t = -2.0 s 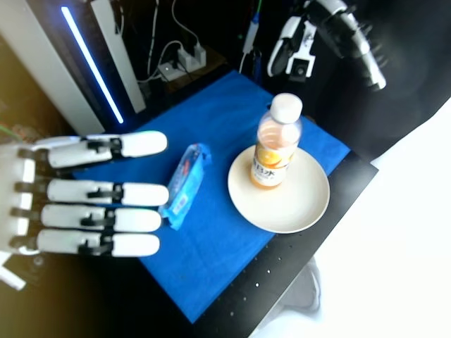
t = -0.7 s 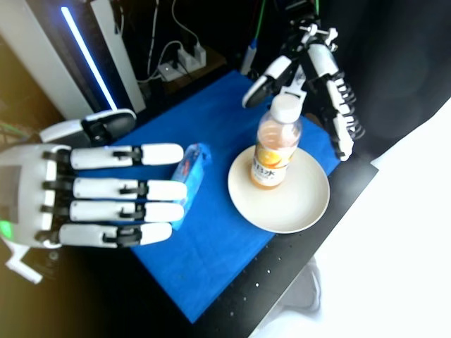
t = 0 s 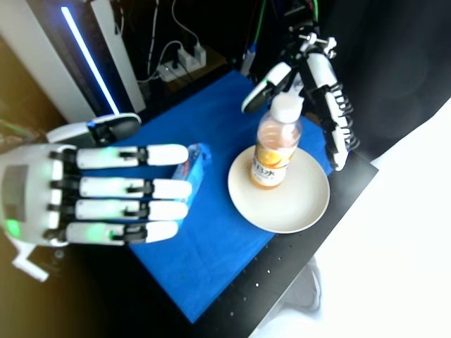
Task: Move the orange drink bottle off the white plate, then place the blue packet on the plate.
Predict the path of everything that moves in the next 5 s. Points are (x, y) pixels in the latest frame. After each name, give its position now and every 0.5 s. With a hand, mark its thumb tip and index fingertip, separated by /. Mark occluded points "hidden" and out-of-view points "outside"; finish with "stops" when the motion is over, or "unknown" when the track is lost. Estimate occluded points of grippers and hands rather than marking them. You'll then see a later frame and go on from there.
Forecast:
orange drink bottle: (276, 144) (276, 144) (275, 141) (275, 128) (275, 114) (255, 87) (237, 68) (231, 78) (230, 89) (229, 99) (229, 99)
left robot hand: (139, 122)/(187, 153) (145, 129)/(189, 162) (146, 129)/(189, 160) (146, 128)/(189, 158) (146, 128)/(189, 157) (146, 127)/(189, 155) (146, 125)/(190, 153) (147, 126)/(190, 152) stops
right robot hand: (244, 111)/(340, 167) (238, 123)/(328, 181) (239, 131)/(316, 183) (237, 121)/(292, 163) (235, 112)/(268, 143) (217, 81)/(243, 111) (201, 58)/(221, 88) (197, 68)/(216, 100) (197, 79)/(217, 111) (197, 89)/(216, 122) (197, 90)/(216, 120)

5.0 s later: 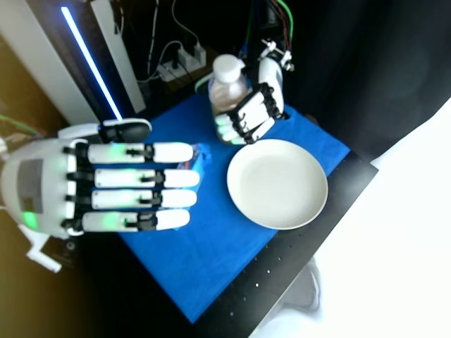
left robot hand: (150, 127)/(192, 151) (150, 127)/(192, 151) (150, 126)/(192, 151) (151, 125)/(193, 150) (148, 122)/(192, 143) (154, 110)/(213, 107) (168, 118)/(241, 106) (174, 140)/(241, 138) (175, 161)/(226, 170) (172, 173)/(213, 185) (168, 177)/(198, 184)
right robot hand: (197, 90)/(216, 120) (195, 85)/(219, 131) (194, 73)/(227, 131) (195, 59)/(242, 114) (195, 37)/(250, 88) (200, 16)/(255, 66) (212, 14)/(267, 54) (218, 17)/(276, 45) (221, 16)/(282, 36) (224, 18)/(281, 33) (219, 12)/(277, 38)

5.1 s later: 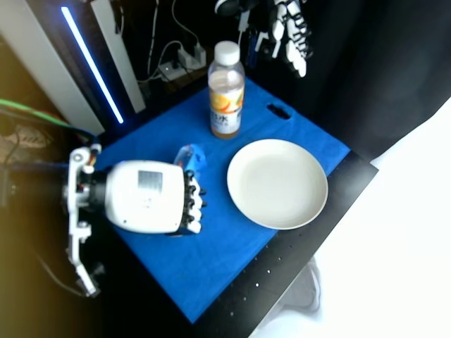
blue packet: (180, 185) (196, 178) (210, 179) (241, 164) (259, 156) (259, 160) (256, 165) (254, 167) (255, 169) (257, 173) (260, 176)
left robot hand: (168, 177)/(195, 184) (183, 167)/(212, 173) (195, 168)/(227, 174) (228, 154)/(257, 158) (246, 144)/(276, 146) (247, 150)/(278, 150) (244, 159)/(276, 157) (244, 160)/(275, 159) (244, 160)/(279, 158) (245, 154)/(296, 149) (246, 149)/(312, 141)

